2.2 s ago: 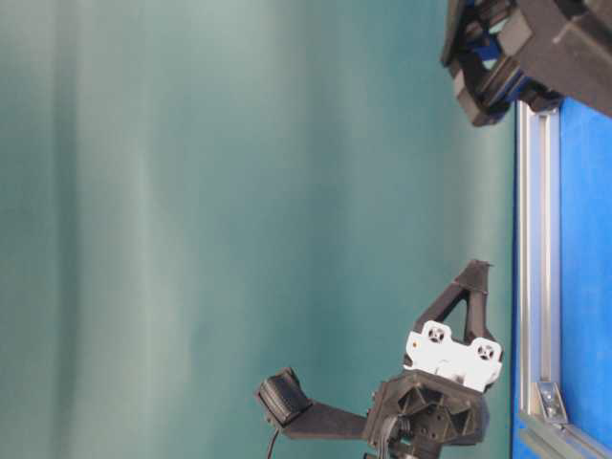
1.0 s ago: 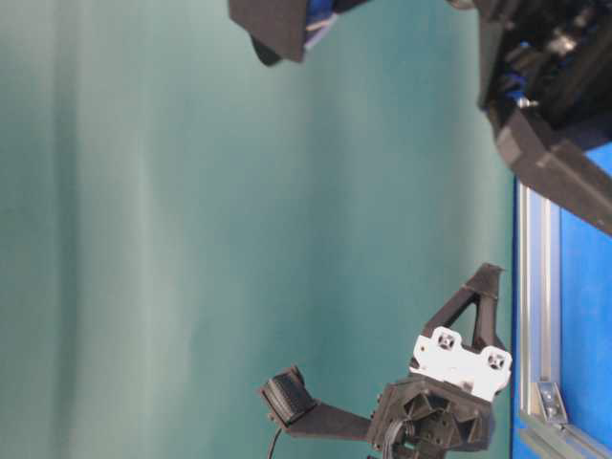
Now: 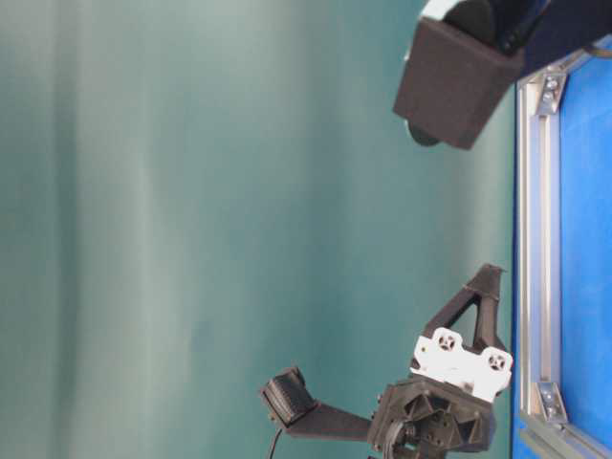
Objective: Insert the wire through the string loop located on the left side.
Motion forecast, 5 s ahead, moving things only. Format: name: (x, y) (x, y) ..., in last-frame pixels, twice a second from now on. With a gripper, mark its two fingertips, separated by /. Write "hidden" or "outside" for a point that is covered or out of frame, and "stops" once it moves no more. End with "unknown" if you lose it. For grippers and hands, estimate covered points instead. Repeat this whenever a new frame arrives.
right gripper: outside outside outside outside outside outside outside (610, 369)/(610, 369) (610, 401)/(610, 401) (610, 434)/(610, 434) outside

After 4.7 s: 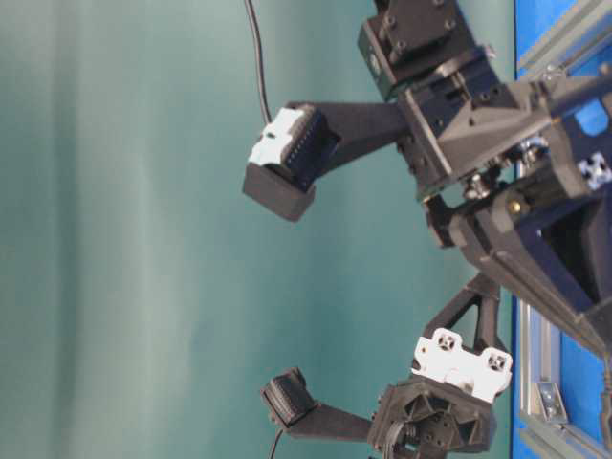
left gripper: (492, 266)/(492, 266) (492, 266)/(492, 266) (492, 266)/(492, 266) (492, 266)/(492, 266) (492, 266)/(492, 266) (492, 266)/(492, 266) (492, 266)/(492, 266) (493, 283)/(493, 283) (495, 330)/(495, 330) (497, 377)/(497, 377) (498, 407)/(498, 407)

